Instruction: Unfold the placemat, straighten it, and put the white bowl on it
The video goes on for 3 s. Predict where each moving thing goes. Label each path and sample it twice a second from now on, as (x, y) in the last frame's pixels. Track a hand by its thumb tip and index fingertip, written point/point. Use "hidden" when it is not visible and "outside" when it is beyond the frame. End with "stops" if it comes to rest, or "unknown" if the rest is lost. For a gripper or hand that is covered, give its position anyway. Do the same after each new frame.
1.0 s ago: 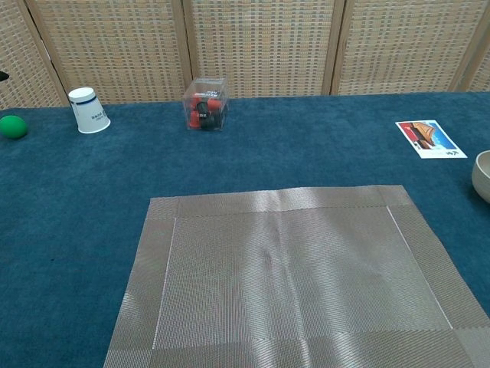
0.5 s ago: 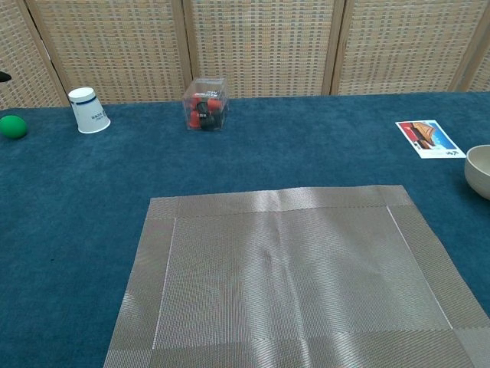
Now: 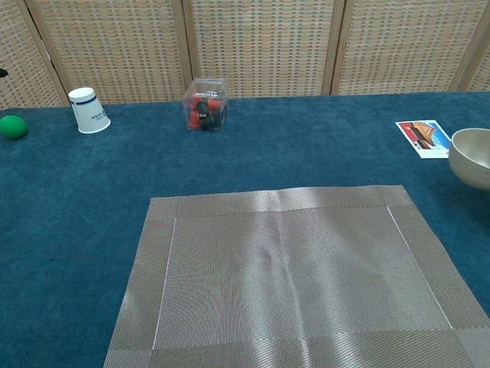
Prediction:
white bowl: (488, 160) (431, 162) (348, 186) (302, 204) (299, 238) (299, 245) (299, 245)
right robot hand: outside (433, 199)/(449, 178) (355, 226)/(369, 205) (309, 244)/(321, 222) (314, 278)/(304, 234) (366, 261)/(345, 196) outside

